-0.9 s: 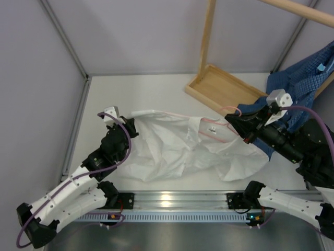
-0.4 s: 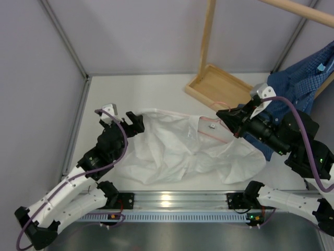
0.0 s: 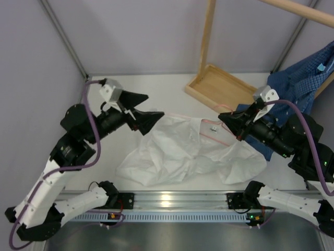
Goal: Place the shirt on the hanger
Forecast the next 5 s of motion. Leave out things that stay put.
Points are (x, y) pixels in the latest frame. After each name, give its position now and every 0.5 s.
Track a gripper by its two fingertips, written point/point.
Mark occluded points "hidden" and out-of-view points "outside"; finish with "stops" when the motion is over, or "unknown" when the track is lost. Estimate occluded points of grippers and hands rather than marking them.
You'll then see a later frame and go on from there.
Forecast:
white shirt: (190, 152) (185, 163) (185, 164) (182, 163) (180, 164) (180, 165) (198, 146) (232, 116) (235, 122) (233, 110) (232, 103)
pink hanger: (212, 128) (210, 144) (209, 146) (205, 153) (203, 156) (204, 150) (221, 120) (266, 75) (256, 66) (259, 47) (262, 40)
robot's left gripper: (149, 96)/(164, 111) (194, 132)/(191, 150) (195, 143)/(195, 144) (191, 150)/(191, 151) (188, 152)/(188, 153) (187, 149)/(187, 149) (175, 101)/(185, 122) (112, 109)/(133, 114) (120, 134)/(140, 139) (116, 133)/(136, 136) (122, 135)/(141, 140)
robot's right gripper: (219, 115)/(219, 114) (212, 130)/(212, 130) (208, 133)/(209, 132) (233, 152)/(240, 136) (221, 175)/(221, 163) (218, 164)/(218, 163) (229, 143)/(230, 142) (287, 79)/(288, 79) (252, 83)/(253, 83) (260, 53)/(261, 53) (266, 41)/(267, 41)

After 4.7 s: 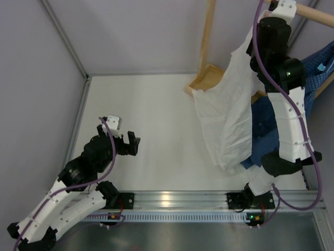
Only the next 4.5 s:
white shirt: (233, 102) (230, 104) (227, 105) (226, 103) (227, 101) (228, 99) stops
pink hanger: (262, 37) (262, 43) (258, 47) (255, 47) (260, 46) stops
robot's left gripper: (120, 134)/(139, 138) (122, 135)/(141, 140) (123, 135)/(142, 141) (118, 134)/(137, 137) (117, 133)/(136, 136) (111, 133)/(131, 134) (92, 133)/(113, 129) (93, 133)/(114, 129) (95, 133)/(115, 130) (96, 133)/(117, 130)
robot's right gripper: (260, 40)/(261, 41) (259, 51)/(260, 51) (252, 50)/(253, 50) (241, 44)/(242, 44) (241, 42)/(253, 51) (244, 69)/(269, 75) (252, 122)/(278, 122) (257, 134)/(283, 134) stops

